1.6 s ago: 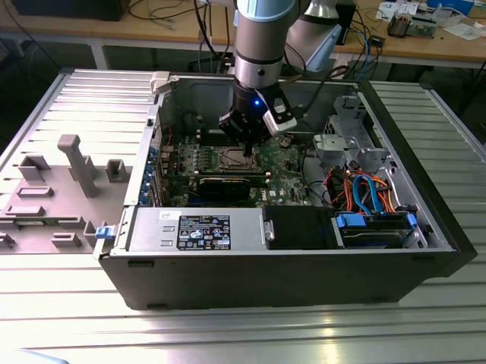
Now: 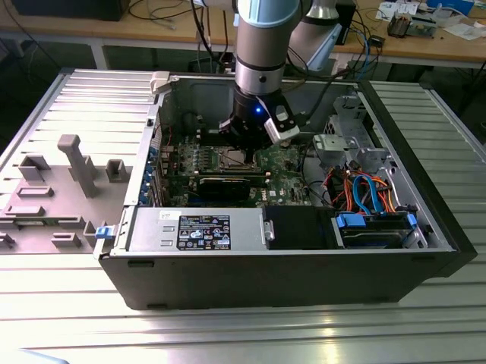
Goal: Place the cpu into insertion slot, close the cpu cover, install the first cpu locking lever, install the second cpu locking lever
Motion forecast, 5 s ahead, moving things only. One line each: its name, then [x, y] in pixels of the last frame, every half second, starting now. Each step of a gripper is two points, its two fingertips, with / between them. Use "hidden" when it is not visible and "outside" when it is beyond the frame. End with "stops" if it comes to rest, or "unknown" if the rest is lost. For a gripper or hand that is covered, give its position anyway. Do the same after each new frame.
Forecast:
gripper: [248, 160]/[248, 160] [248, 160]/[248, 160] [248, 162]/[247, 162] [242, 163]/[242, 163] [237, 164]/[237, 164] [236, 164]/[236, 164] [236, 164]/[236, 164] [236, 164]/[236, 164] [236, 164]/[236, 164] [235, 163]/[235, 163] [230, 164]/[230, 164]

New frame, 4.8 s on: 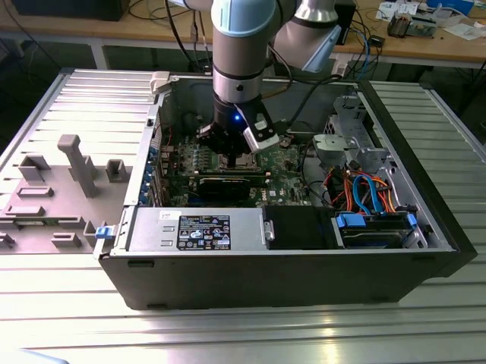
gripper: [232, 164]/[232, 164] [229, 165]/[228, 165] [228, 165]/[228, 165] [228, 165]/[228, 165] [228, 165]/[228, 165] [228, 166]/[227, 166] [226, 167]/[226, 167] [222, 168]/[222, 168] [219, 168]/[219, 168] stops

